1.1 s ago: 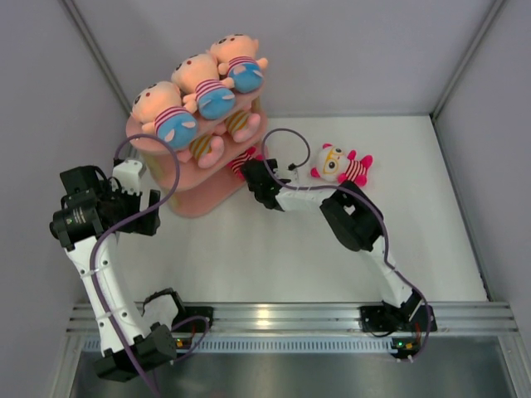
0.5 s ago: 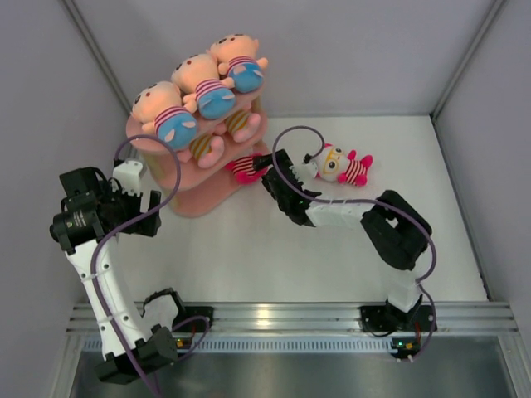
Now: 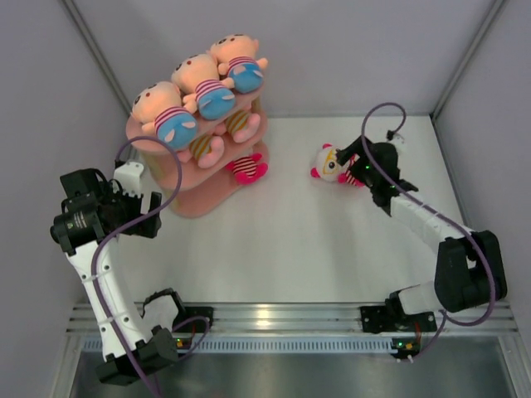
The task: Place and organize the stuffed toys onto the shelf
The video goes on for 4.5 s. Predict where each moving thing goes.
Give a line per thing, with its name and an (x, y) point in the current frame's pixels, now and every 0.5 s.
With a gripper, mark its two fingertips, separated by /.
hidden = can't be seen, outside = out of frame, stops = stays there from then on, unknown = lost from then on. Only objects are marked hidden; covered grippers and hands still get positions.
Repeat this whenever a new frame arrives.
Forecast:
white and pink plush with yellow glasses: (341, 165) (339, 165) (327, 169) (269, 190) (213, 200) (206, 187) (207, 179) stops
robot's left gripper: (127, 216)/(160, 223) (126, 216)/(159, 223) (127, 216)/(159, 223) (127, 216)/(160, 223) (127, 217)/(160, 224) (128, 218)/(160, 225) (128, 218)/(160, 225) (128, 218)/(160, 225) (128, 218)/(161, 225) (133, 226)/(164, 231)
robot's right gripper: (337, 154)/(356, 169) (356, 164)/(373, 177) (354, 172)/(354, 173) (281, 204)/(281, 204) (229, 204)/(229, 204) (222, 191)/(223, 192) (221, 183)/(225, 190) (219, 184)/(231, 197) (251, 197)/(274, 197) (386, 178)/(414, 192)

